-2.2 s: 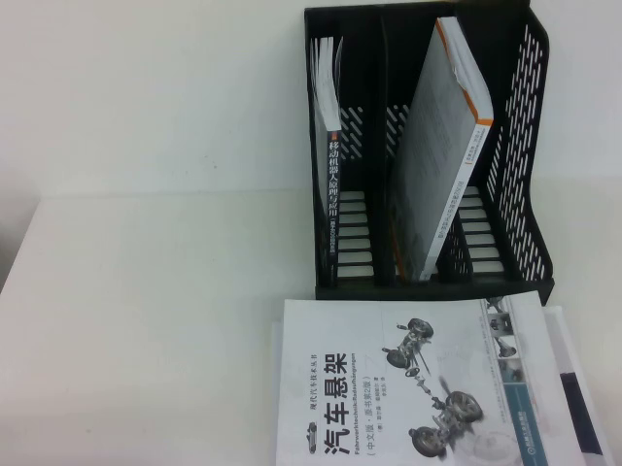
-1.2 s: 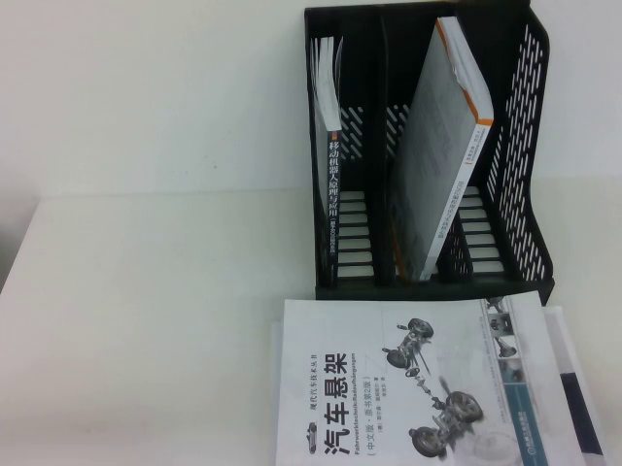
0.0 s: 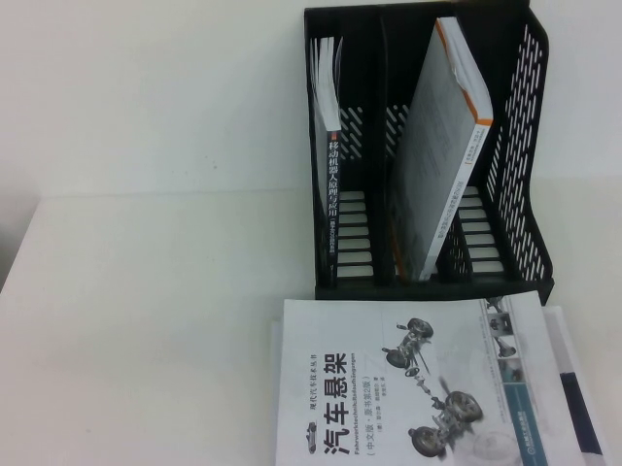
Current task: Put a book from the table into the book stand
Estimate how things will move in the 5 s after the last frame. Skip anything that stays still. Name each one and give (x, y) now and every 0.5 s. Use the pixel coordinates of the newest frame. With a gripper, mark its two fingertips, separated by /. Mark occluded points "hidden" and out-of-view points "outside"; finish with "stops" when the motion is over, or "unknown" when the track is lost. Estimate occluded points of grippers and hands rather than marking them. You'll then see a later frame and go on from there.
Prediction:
white book with car suspension cover: (420, 397) (420, 397) (420, 397) (420, 397) (419, 397) (415, 397) (396, 394) (378, 392) (377, 394) (375, 394) (365, 393)
robot's left gripper: outside outside (117, 367)/(117, 367) (206, 392)/(206, 392) (210, 367)/(211, 367) (206, 374)/(238, 347) (223, 363)/(250, 330) (205, 364)/(237, 335) (192, 369)/(227, 342) (191, 368)/(225, 338) (185, 366)/(219, 336)
robot's right gripper: outside outside outside (582, 408)/(582, 408) (572, 418)/(572, 418) (566, 418)/(566, 418) (526, 398)/(526, 398) (554, 392)/(555, 392) (544, 397)/(544, 397) (525, 388)/(525, 388) (509, 381)/(509, 381)

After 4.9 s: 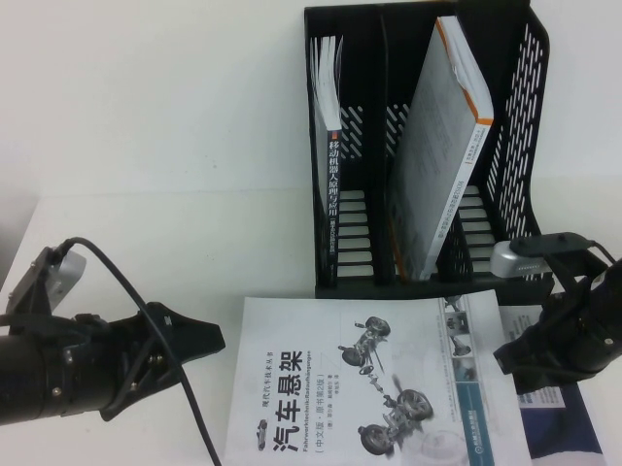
white book with car suspension cover: (370, 393) (345, 393) (332, 393) (332, 393) (332, 393) (332, 393) (332, 393) (322, 380) (304, 359) (287, 337) (286, 271)
robot's left gripper: (189, 367)/(223, 337) (132, 365)/(159, 329) (180, 380)/(195, 345) (180, 373)/(196, 342) (184, 391)/(200, 360) (209, 402)/(223, 369) (238, 402)/(253, 370) (267, 404)/(276, 387) (250, 405)/(259, 387) (228, 331)/(232, 324) (224, 260)/(230, 255)
robot's right gripper: (512, 384)/(512, 384) (484, 374)/(484, 374) (470, 369)/(470, 369) (469, 369)/(469, 369) (469, 370)/(469, 370) (469, 369)/(469, 369) (469, 369)/(469, 369) (468, 370)/(468, 370) (471, 368)/(471, 368) (502, 361)/(503, 361) (513, 367)/(514, 366)

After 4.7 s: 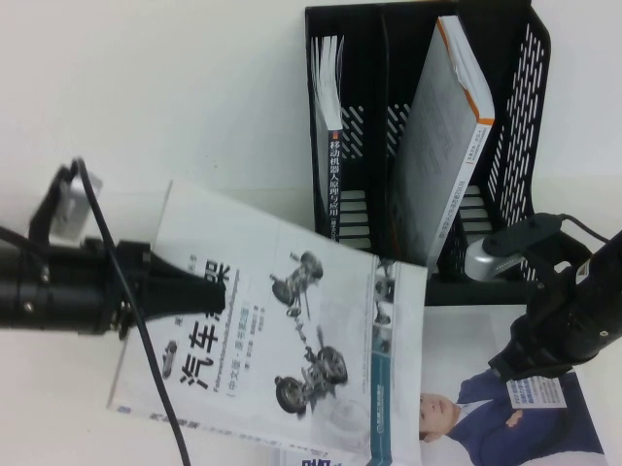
white book with car suspension cover: (280, 328) (290, 233) (401, 184) (485, 95) (486, 35) (426, 84) (423, 46) (451, 16) (457, 58) (456, 98) (455, 138)
grey book with orange trim: (439, 150) (439, 150) hidden hidden (439, 150) (409, 150) (401, 150) (401, 150) (401, 150) (398, 150) (395, 150)
robot's left gripper: (220, 304)/(225, 298) (233, 209)/(240, 203) (353, 131)/(363, 125) (408, 34)/(420, 25) outside (363, 45)/(375, 38) (370, 3)/outside outside outside (413, 55)/(425, 49) (420, 106)/(432, 102)
robot's right gripper: (509, 367)/(509, 367) (520, 369)/(520, 369) outside outside outside outside outside (614, 304)/(614, 304) outside outside outside

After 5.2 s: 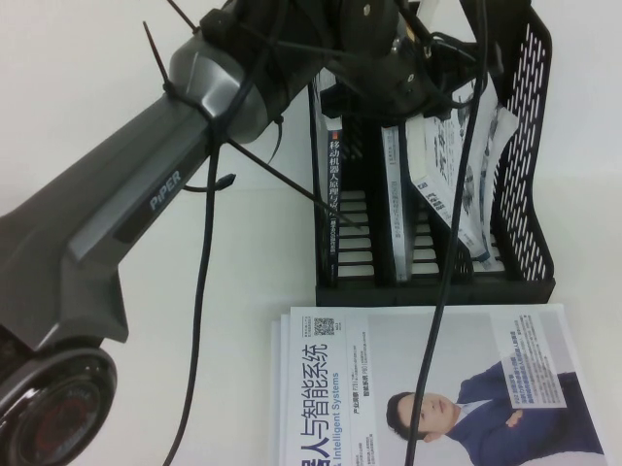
white book with car suspension cover: (455, 153) (458, 189) (458, 189) (458, 189) (458, 189) (458, 188) (458, 187) (460, 183) (487, 167) (509, 157) (515, 156)
robot's left gripper: (427, 110)/(440, 106) (425, 91)/(460, 80) outside outside outside outside outside outside outside outside outside
robot's right gripper: outside outside (620, 365)/(620, 365) (526, 286)/(549, 252) (420, 295)/(460, 242) (432, 284)/(478, 234) (453, 285)/(500, 232) (440, 294)/(482, 250) (505, 216)/(519, 208) (526, 156)/(542, 151) (546, 145)/(567, 142)

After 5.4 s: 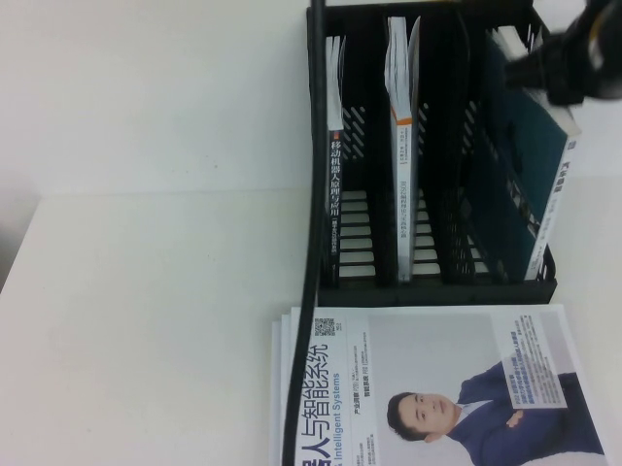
white book with car suspension cover: (520, 155) (496, 157) (481, 158) stops
robot's left gripper: outside outside outside (149, 212)/(149, 212) outside outside outside outside outside outside outside
robot's right gripper: (568, 79)/(609, 73) outside outside outside outside outside outside outside stops

